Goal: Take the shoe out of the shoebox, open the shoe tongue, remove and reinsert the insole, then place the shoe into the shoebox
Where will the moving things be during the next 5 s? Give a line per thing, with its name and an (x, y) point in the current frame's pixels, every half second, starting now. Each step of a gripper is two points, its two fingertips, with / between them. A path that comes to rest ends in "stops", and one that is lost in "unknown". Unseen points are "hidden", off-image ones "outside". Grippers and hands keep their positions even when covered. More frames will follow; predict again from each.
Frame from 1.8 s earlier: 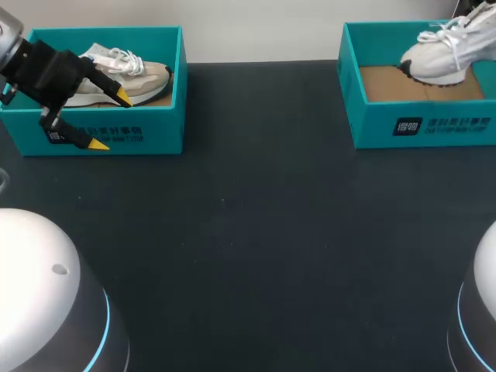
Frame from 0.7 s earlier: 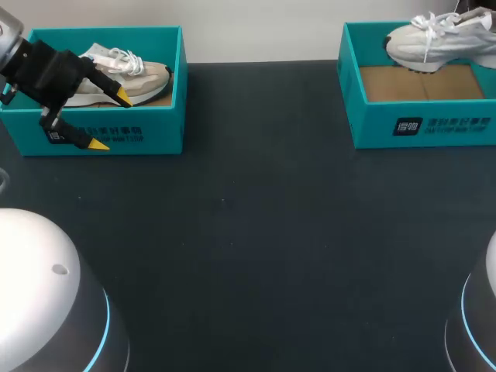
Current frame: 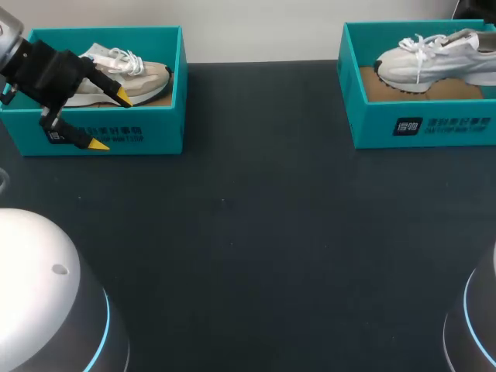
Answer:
white sneaker: (443, 63) (439, 73) (437, 80) (435, 86) (433, 95) (432, 102) stops
robot's left gripper: (128, 113)/(109, 151) (128, 113)/(109, 151) (128, 113)/(109, 151) (128, 113)/(109, 151) (128, 113)/(109, 151) (128, 113)/(109, 151) (128, 113)/(109, 151) (128, 113)/(109, 151) (128, 113)/(109, 151) (128, 113)/(109, 151) (106, 94)/(76, 131)
robot's right gripper: outside outside outside outside (491, 102)/outside (488, 114)/(494, 113) (483, 116)/(494, 115) (484, 104)/outside (478, 88)/outside (457, 88)/outside (456, 90)/outside

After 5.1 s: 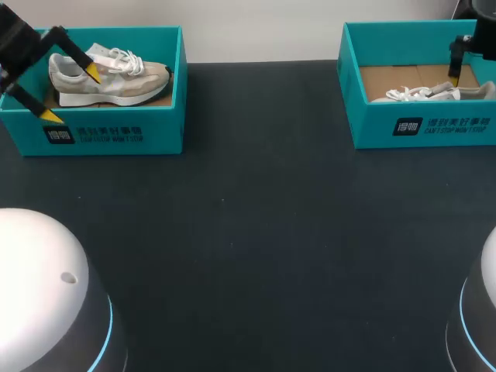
beige sneaker: (108, 79) (108, 79) (108, 79) (108, 79) (108, 79) (108, 79) (108, 79) (108, 79) (108, 79) (105, 73) (99, 57)
robot's left gripper: (99, 90)/(67, 125) (99, 93)/(56, 112) (81, 81)/(41, 82) (64, 75)/(26, 71) (66, 71)/(29, 65) (61, 57)/(23, 54) (65, 54)/(29, 53) (68, 67)/(36, 66) (65, 74)/(41, 73) (66, 84)/(48, 82) (60, 85)/(53, 84)

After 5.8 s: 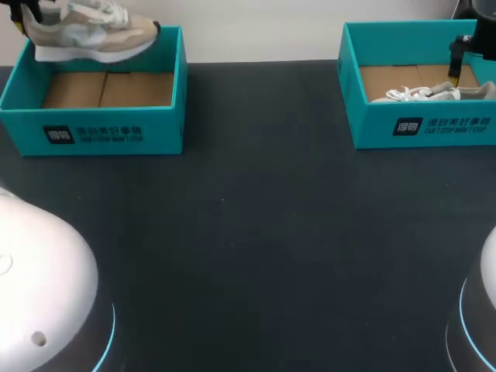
beige sneaker: (88, 33) (81, 16) (86, 9) (116, 27) (152, 57) (187, 90) (223, 123) (258, 157) (265, 180) (266, 200) (269, 212)
robot's left gripper: (32, 37)/(25, 35) (14, 10)/(6, 9) (22, 19)/(14, 18) (51, 39)/(42, 38) (76, 68)/(66, 67) (112, 98)/(102, 97) (155, 130)/(145, 128) (176, 155)/(166, 153) (185, 187)/(176, 185) (192, 208)/(184, 206) (195, 210)/(187, 208)

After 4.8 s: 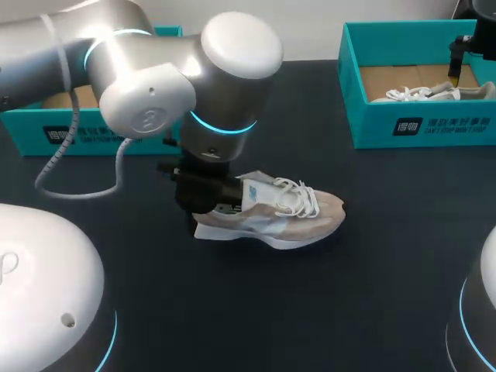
beige sneaker: (266, 212) (271, 218) (274, 227) stops
robot's left gripper: (193, 208)/(184, 206) (198, 219)/(190, 218) (205, 233)/(197, 232) (213, 236)/(193, 234) (219, 210)/(176, 212) (198, 198)/(156, 208) (169, 190)/(129, 213) (148, 191)/(118, 226) (144, 189)/(120, 228) (134, 210)/(121, 249) (133, 220)/(129, 256)

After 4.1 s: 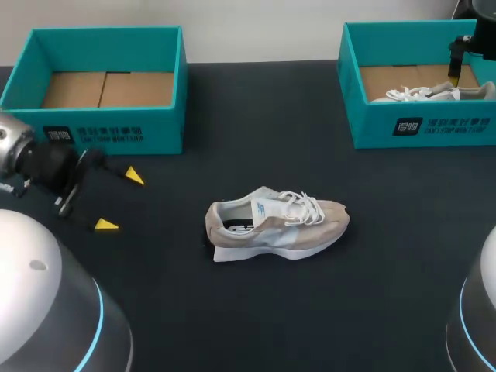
robot's left gripper: (142, 190)/(120, 229) (133, 213)/(123, 252) (133, 220)/(130, 256) (133, 223)/(132, 259) (145, 221)/(147, 256) (185, 222)/(191, 256) (207, 219)/(216, 253) (220, 218)/(228, 252) (227, 219)/(234, 253) (230, 223)/(234, 254) (226, 225)/(228, 255)

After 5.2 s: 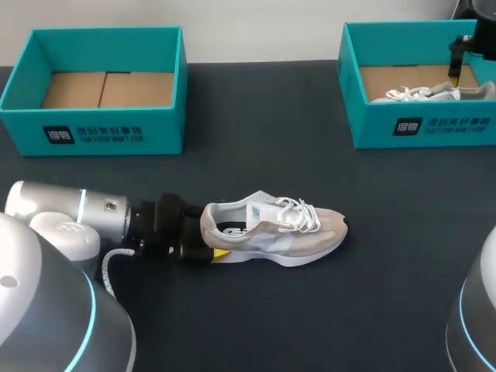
robot's right gripper: (456, 90)/outside (444, 95)/(487, 102) (378, 122)/(421, 131) (344, 142)/(388, 151) (337, 148)/(382, 156) (292, 185)/(337, 193) (265, 197)/(310, 200) (245, 215)/(288, 214) (236, 223)/(277, 219) (249, 232)/(288, 222) (268, 223)/(304, 209)

